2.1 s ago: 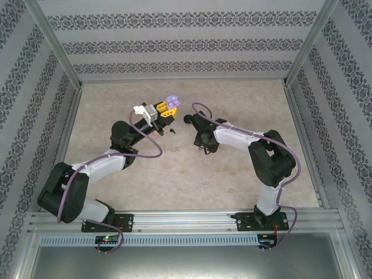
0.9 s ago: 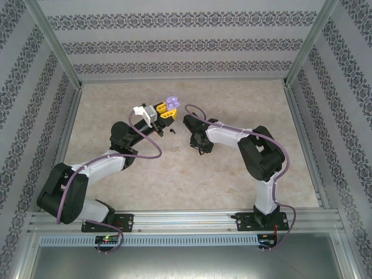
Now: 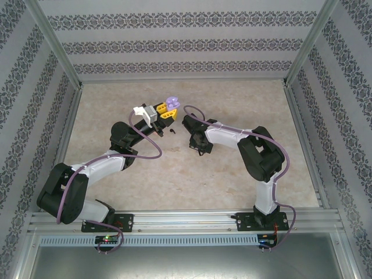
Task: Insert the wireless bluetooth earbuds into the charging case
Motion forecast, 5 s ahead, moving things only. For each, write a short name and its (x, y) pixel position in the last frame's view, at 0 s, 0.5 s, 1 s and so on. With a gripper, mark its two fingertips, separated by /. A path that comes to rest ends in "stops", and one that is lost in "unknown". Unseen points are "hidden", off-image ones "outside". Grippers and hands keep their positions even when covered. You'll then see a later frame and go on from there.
purple charging case: (173, 103) (173, 103) (178, 103) (181, 102) (182, 101) (183, 102) (183, 102) (184, 102) (185, 102) (189, 109) (179, 120)
robot's left gripper: (174, 106)/(176, 109) (174, 107)/(176, 110) (178, 108)/(180, 112) (183, 106)/(185, 110) (185, 104)/(186, 107) (185, 104)/(187, 107) (185, 104)/(187, 107) (185, 104)/(186, 107) (186, 104)/(188, 108) (191, 111)/(192, 114) (189, 110)/(190, 113)
robot's right gripper: (199, 147)/(202, 148) (204, 130)/(207, 131) (209, 97)/(212, 98) (200, 91)/(203, 91) (189, 95)/(192, 95) (188, 96)/(191, 96) (187, 97)/(189, 97) (182, 98)/(194, 98) (203, 78)/(213, 80) (188, 96)/(188, 96) (214, 108)/(219, 110)

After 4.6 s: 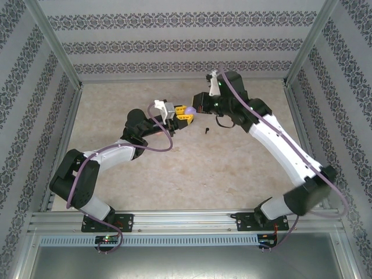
purple charging case: (190, 112) (175, 123) (163, 133) hidden (146, 146) stops
robot's left gripper: (191, 111)/(193, 114) (183, 116)/(185, 117) (161, 144)/(163, 144) (154, 148)/(160, 144) (133, 141)/(145, 134) (126, 119)/(142, 112) (125, 110)/(140, 103) (127, 109)/(140, 100) (127, 109)/(140, 100) (138, 120)/(149, 112) (170, 131)/(181, 129)
robot's right gripper: (193, 102)/(193, 102) (216, 117)/(222, 119) (212, 127)/(220, 131) (209, 126)/(220, 131) (199, 116)/(213, 119) (185, 113)/(199, 113) (182, 118)/(195, 114) (184, 120)/(195, 117) (184, 120)/(192, 118) (188, 118)/(196, 119) (209, 123)/(216, 129)

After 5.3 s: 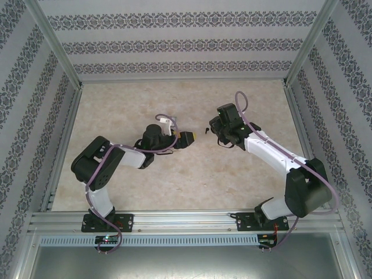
black charging case: hidden hidden (209, 126) (209, 125) (209, 124) (209, 124) (196, 115) (195, 116) (194, 117) (194, 113) (194, 112)
robot's left gripper: (185, 134)/(195, 135) (199, 130)/(206, 132) (204, 128)/(209, 129) (205, 127)/(209, 127) (208, 125)/(209, 126) (207, 125)/(208, 125) (194, 114)/(195, 114) (194, 117)/(194, 118) (193, 117)/(193, 118) (192, 113)/(193, 113) (193, 114)/(194, 114)
robot's right gripper: (214, 124)/(219, 131) (209, 121)/(212, 129) (208, 121)/(211, 129) (207, 121)/(210, 129) (207, 121)/(210, 128) (214, 109)/(218, 123) (215, 111)/(221, 119) (201, 117)/(207, 120) (199, 117)/(205, 119) (206, 119)/(211, 122) (201, 114)/(205, 115)

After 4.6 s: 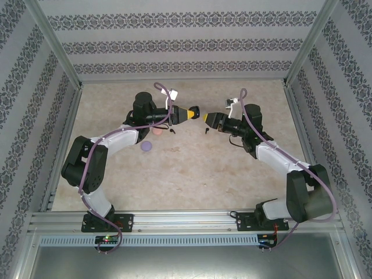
black charging case: (194, 112) (194, 112) (194, 112) (194, 112) (194, 110) (197, 110) (197, 114) (191, 121) (189, 123) (188, 123) (175, 111)
robot's left gripper: (193, 113)/(193, 114) (193, 114)/(194, 114) (193, 113)/(194, 114) (193, 112)/(194, 113) (193, 112)/(193, 112) (185, 109)/(190, 113) (184, 117)/(188, 122) (186, 122)/(189, 127) (188, 126)/(189, 128) (188, 127)/(189, 128) (175, 115)/(177, 116)
robot's right gripper: (204, 117)/(208, 119) (201, 114)/(204, 115) (198, 115)/(201, 116) (197, 112)/(199, 113) (197, 113)/(197, 113) (201, 111)/(202, 111) (203, 117)/(203, 117) (193, 123)/(193, 123) (192, 123)/(192, 123) (192, 123)/(195, 121) (200, 112)/(209, 110)

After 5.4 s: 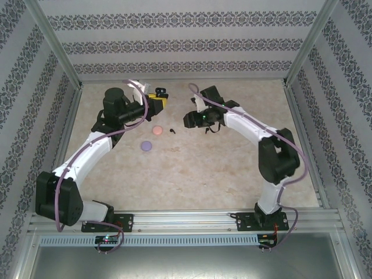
black charging case: (162, 94) (148, 81) (141, 80) (141, 81) (141, 82) (140, 82) (142, 83) (147, 84) (165, 98) (187, 107) (192, 105)
robot's left gripper: (164, 98)/(166, 100) (151, 86)/(154, 87) (144, 84)/(147, 85) (144, 85)/(147, 86) (144, 86)/(147, 87) (144, 86)/(147, 87) (145, 87)/(148, 88) (151, 88)/(153, 89) (165, 105)/(168, 107) (189, 111)/(190, 114) (194, 109)/(195, 112)
robot's right gripper: (186, 123)/(195, 123) (170, 127)/(179, 124) (168, 130)/(176, 126) (169, 130)/(176, 127) (169, 131)/(174, 128) (170, 131)/(174, 128) (174, 132)/(176, 131) (192, 120)/(194, 119) (205, 95)/(208, 94) (202, 91)/(205, 90) (200, 92)/(203, 91)

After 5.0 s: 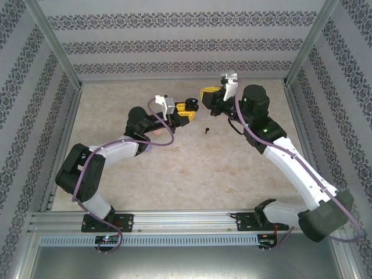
robot's right gripper: (201, 92)/(204, 91) (198, 99)/(200, 97) (195, 101)/(198, 100) (193, 101)/(195, 100) (192, 99)/(194, 99) (192, 102)/(194, 101) (192, 102)/(193, 101) (189, 104)/(190, 103) (193, 104)/(194, 104) (193, 106)/(194, 106) (192, 107)/(203, 102)

